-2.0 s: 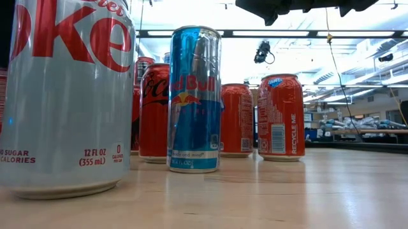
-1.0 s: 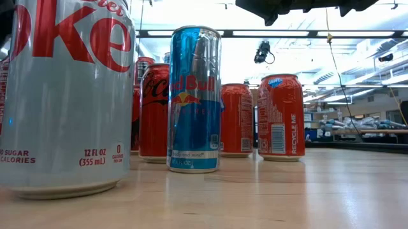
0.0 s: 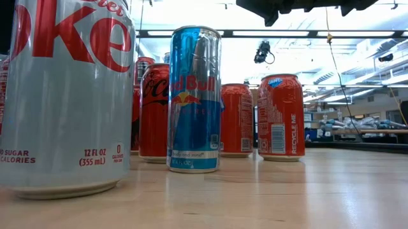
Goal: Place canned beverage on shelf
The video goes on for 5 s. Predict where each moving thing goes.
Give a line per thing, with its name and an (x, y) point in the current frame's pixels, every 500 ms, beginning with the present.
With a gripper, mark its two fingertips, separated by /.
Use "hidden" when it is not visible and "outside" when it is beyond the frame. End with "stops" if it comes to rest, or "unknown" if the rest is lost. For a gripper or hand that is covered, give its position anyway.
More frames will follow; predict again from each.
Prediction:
red soda can with white print: (14, 112) (14, 112) (14, 112) (14, 112) (14, 112) (14, 112) (14, 112) (14, 112) (14, 112) hidden (129, 37)
robot's left gripper: (12, 63)/outside (46, 68)/(6, 59) (38, 63)/outside (41, 54)/(0, 50) (99, 30)/(85, 22) (90, 41)/(60, 21) (88, 60)/(40, 38) (77, 82)/(18, 64) (72, 100)/(14, 92) (72, 93)/(30, 86) (130, 41)/(112, 26)
robot's right gripper: outside/(236, 3) outside/(237, 4) outside/(237, 2) outside/(237, 2) (242, 1)/(238, 13) outside outside outside outside outside outside

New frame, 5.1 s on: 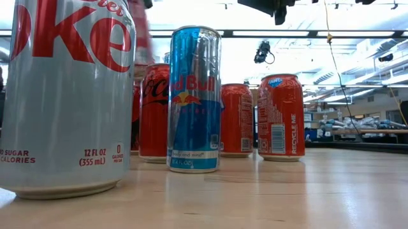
robot's left gripper: (145, 39)/(133, 26) (183, 52)/(183, 46) (192, 65)/(192, 62) (195, 65)/(195, 62) (198, 62)/(196, 63) (202, 59)/(200, 62) (201, 60)/(200, 64) (203, 60)/(203, 62) (209, 49)/(208, 51) (187, 40)/(176, 26) (156, 49)/(135, 35)
robot's right gripper: outside/(238, 1) outside/(238, 6) (236, 0)/(238, 11) outside/(238, 10) outside/(238, 10) outside/(238, 10) outside/(238, 9) outside/(238, 8) outside/(238, 9) outside/(247, 4) outside/(247, 4)

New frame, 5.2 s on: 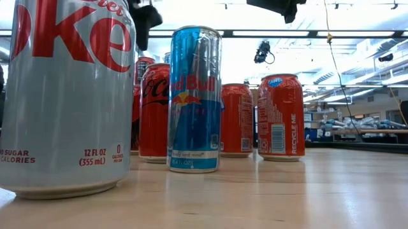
robot's left gripper: (145, 57)/(129, 45) (137, 87)/(128, 82) (152, 88)/(143, 81) (167, 70)/(147, 52) (176, 81)/(159, 60) (171, 83)/(143, 74) (161, 63)/(133, 54) (153, 84)/(135, 80) (154, 87)/(138, 82) (144, 109)/(127, 107) (144, 108)/(135, 106)

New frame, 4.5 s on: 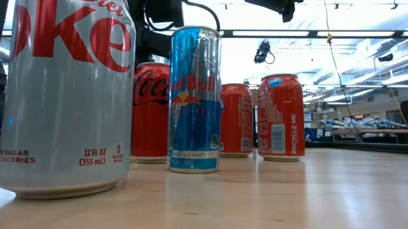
robot's left gripper: (144, 109)/(127, 107) (144, 108)/(135, 106) (135, 108)/(137, 106) (143, 105)/(137, 102) (152, 96)/(119, 95) (147, 102)/(109, 101) (137, 102)/(120, 101) (142, 102)/(139, 101) (141, 104)/(137, 101) (148, 103)/(139, 102) (149, 102)/(130, 104)

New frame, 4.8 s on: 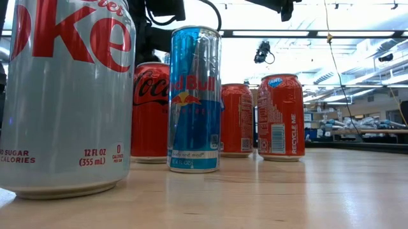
red cola can: hidden hidden hidden hidden hidden hidden hidden hidden hidden (154, 53) (173, 45)
robot's left gripper: (147, 103)/(134, 104) (153, 101)/(123, 103) (148, 101)/(124, 103) (134, 101)/(135, 102) (136, 102)/(133, 102) (147, 101)/(117, 103) (145, 108)/(119, 110) (148, 108)/(130, 109) (142, 105)/(126, 105) (153, 64)/(143, 57) (172, 41)/(172, 32)

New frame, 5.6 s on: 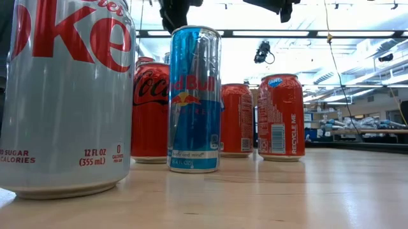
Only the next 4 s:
robot's left gripper: (185, 50)/(187, 45) (188, 58)/(189, 54) (192, 63)/(192, 59) (198, 62)/(199, 58) (204, 50)/(204, 47) (203, 31)/(198, 20) (184, 36)/(165, 19) (165, 65)/(134, 49) (174, 84)/(145, 74)

